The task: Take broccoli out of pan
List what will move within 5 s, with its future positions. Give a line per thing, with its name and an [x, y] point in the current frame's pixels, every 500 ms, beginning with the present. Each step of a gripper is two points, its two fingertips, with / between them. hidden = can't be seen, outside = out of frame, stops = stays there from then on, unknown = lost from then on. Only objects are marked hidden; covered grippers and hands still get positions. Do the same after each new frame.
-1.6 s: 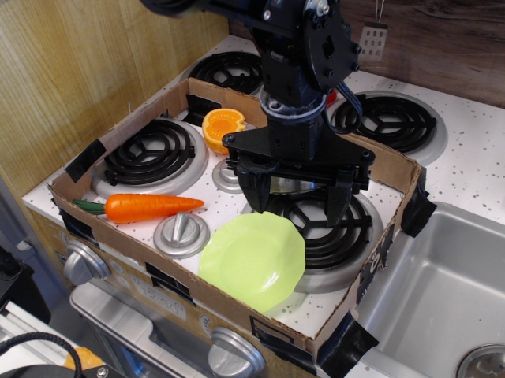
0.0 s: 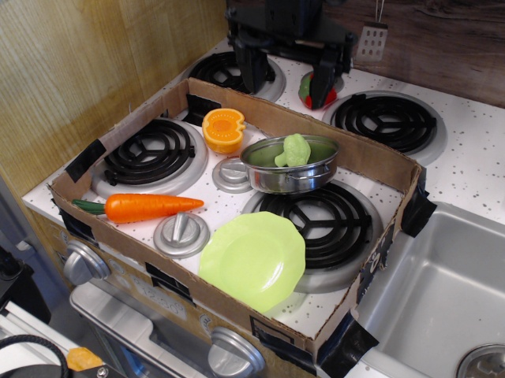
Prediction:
green toy broccoli: [294, 153] [294, 153] [294, 153] [293, 153] [292, 153] [289, 151] [277, 145] [251, 103] [193, 104] [156, 114] [173, 115]
black robot gripper: [252, 91]/[317, 107] [264, 108]/[324, 121] [266, 131]/[323, 141] [257, 156]/[314, 164] [254, 163]/[311, 171] [259, 159]/[311, 166] [261, 156]/[293, 162] [234, 114]/[264, 122] [178, 113]/[204, 122] [143, 122]/[164, 133] [157, 123]/[169, 136]

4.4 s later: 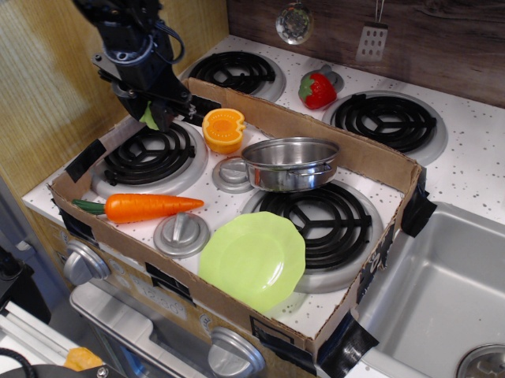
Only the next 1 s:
green toy broccoli: [153, 113] [168, 116] [193, 113]
black robot gripper: [140, 120]/[163, 131] [154, 125]/[166, 138] [167, 115]/[178, 130]

